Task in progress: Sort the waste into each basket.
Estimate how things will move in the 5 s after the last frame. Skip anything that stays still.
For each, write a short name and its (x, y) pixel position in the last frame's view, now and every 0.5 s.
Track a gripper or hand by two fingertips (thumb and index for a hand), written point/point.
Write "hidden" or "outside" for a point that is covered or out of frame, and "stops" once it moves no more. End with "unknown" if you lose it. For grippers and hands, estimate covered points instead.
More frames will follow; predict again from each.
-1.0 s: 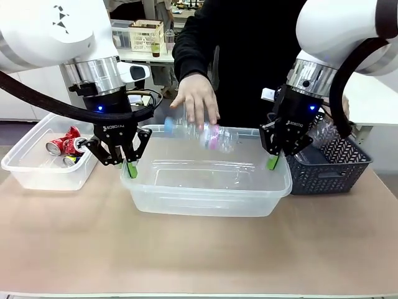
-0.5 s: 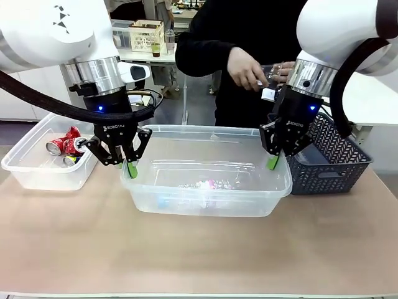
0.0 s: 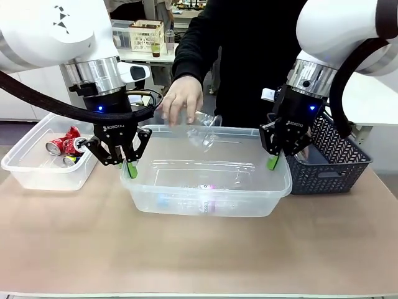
clear plastic bin: (206, 171) (206, 171) (206, 171) (206, 171) (206, 171) (205, 167) (201, 148) (199, 141) stops
plastic bottle with blue cap: (198, 200) (198, 200) (198, 201) (199, 201) (199, 201) (198, 196) (196, 174) (193, 163) stops
crumpled clear plastic packaging: (195, 128) (181, 152) (167, 175) (165, 176) (165, 176) (165, 172) (165, 151) (167, 143) stops
clear rectangular plastic tray: (300, 159) (251, 141) (203, 123) (215, 148) (220, 158) (218, 154) (213, 135) (210, 130) stops
hand on the left: (159, 108)/(165, 120) (168, 99)/(169, 109) (177, 89)/(173, 98) (185, 83)/(189, 96) (179, 104)/(179, 114) (172, 116)/(167, 127) (159, 94)/(166, 128) (159, 102)/(169, 129) stops
hand on the right: (298, 149)/(304, 158) (288, 115)/(296, 124) (277, 81)/(288, 90) (262, 87)/(261, 95) (257, 97)/(243, 115) (259, 102)/(236, 128) (250, 98)/(236, 135) (248, 105)/(231, 133) stops
robot's left gripper: (133, 176)/(130, 177) (133, 176)/(130, 177) (133, 176)/(130, 177) (133, 176)/(130, 177) (133, 176)/(130, 177) (133, 176)/(130, 177) (134, 153)/(132, 154) (139, 142)/(137, 143) (140, 142)/(138, 142) (140, 142)/(138, 142) (152, 138)/(125, 140)
robot's right gripper: (271, 168)/(270, 168) (271, 168)/(270, 168) (271, 168)/(270, 168) (271, 168)/(270, 168) (271, 168)/(270, 168) (271, 168)/(270, 168) (260, 147)/(259, 146) (253, 138)/(252, 137) (254, 138)/(253, 137) (254, 138)/(252, 137) (265, 130)/(241, 125)

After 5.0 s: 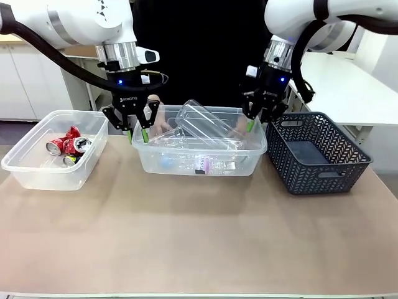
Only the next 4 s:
clear plastic bin: (199, 141) (201, 141) (200, 140) (200, 141) (199, 142) (194, 128) (189, 111) (146, 144) (131, 152)
plastic bottle with blue cap: (194, 164) (195, 164) (195, 163) (195, 164) (194, 165) (190, 149) (185, 129) (134, 149) (119, 154)
crumpled clear plastic packaging: (167, 143) (169, 143) (168, 142) (167, 143) (166, 144) (166, 128) (166, 108) (150, 131) (140, 138)
clear rectangular plastic tray: (210, 130) (211, 130) (210, 130) (210, 130) (209, 132) (204, 120) (198, 106) (158, 140) (145, 149)
hand on the left: (159, 101)/(172, 129) (161, 102)/(173, 129) (160, 102)/(173, 128) (160, 102)/(174, 128) (154, 106)/(173, 130) (154, 94)/(160, 112) (155, 79)/(145, 90) (156, 106)/(149, 115) (145, 113)/(139, 119)
hand on the right: (248, 105)/(228, 133) (248, 106)/(230, 134) (246, 105)/(232, 133) (246, 105)/(231, 133) (245, 107)/(230, 135) (244, 102)/(232, 131) (242, 97)/(235, 125) (177, 151)/(170, 170) (206, 118)/(201, 125)
robot's left gripper: (152, 138)/(125, 140) (147, 125)/(118, 128) (146, 120)/(113, 124) (146, 120)/(112, 124) (147, 119)/(113, 123) (128, 90)/(104, 108) (74, 68)/(85, 111) stops
robot's right gripper: (265, 130)/(241, 125) (269, 113)/(247, 107) (277, 121)/(250, 116) (276, 118)/(249, 112) (279, 115)/(252, 108) (323, 99)/(313, 65) (342, 94)/(352, 45) (341, 98)/(349, 50) (343, 98)/(350, 49)

